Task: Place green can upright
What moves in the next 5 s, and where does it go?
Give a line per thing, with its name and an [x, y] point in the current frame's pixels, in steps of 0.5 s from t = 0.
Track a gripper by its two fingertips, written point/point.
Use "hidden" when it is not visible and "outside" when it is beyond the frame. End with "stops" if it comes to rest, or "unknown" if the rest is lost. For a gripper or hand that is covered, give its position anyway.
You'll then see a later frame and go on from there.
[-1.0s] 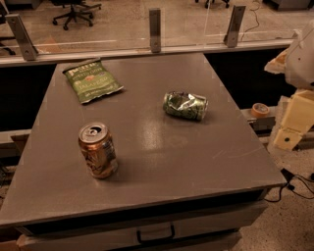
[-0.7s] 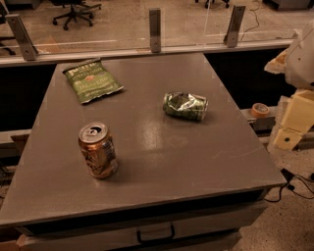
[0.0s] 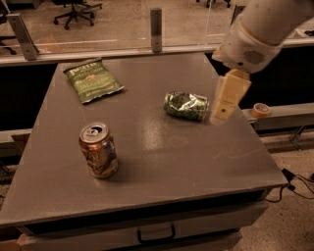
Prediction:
green can: [185, 106] [185, 106] [185, 106] [186, 105] [189, 103] [192, 91] [202, 61] [202, 49] [200, 48] [197, 55] [194, 60]
robot gripper: [216, 122]/[214, 57] [179, 113]/[184, 59] [168, 115]/[177, 70] [167, 117]/[176, 81] [170, 114]/[176, 92] [171, 99]/[177, 79] [178, 67]/[184, 48] [183, 49]/[187, 30] [187, 42]/[190, 24] [187, 49]/[188, 31] [185, 53]/[185, 36]

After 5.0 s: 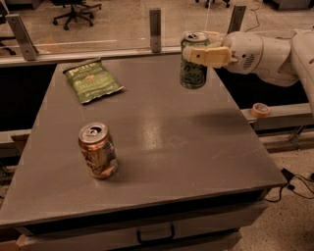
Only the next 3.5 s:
green can: [194, 60] [196, 76] [201, 90] [203, 98] stops
robot gripper: [185, 53]/[185, 36] [188, 73]/[186, 55] [194, 88]/[191, 69] [195, 96]/[192, 78] [197, 98]/[194, 80] [221, 93]/[217, 61] [245, 88]/[240, 42] [261, 84]/[256, 29]

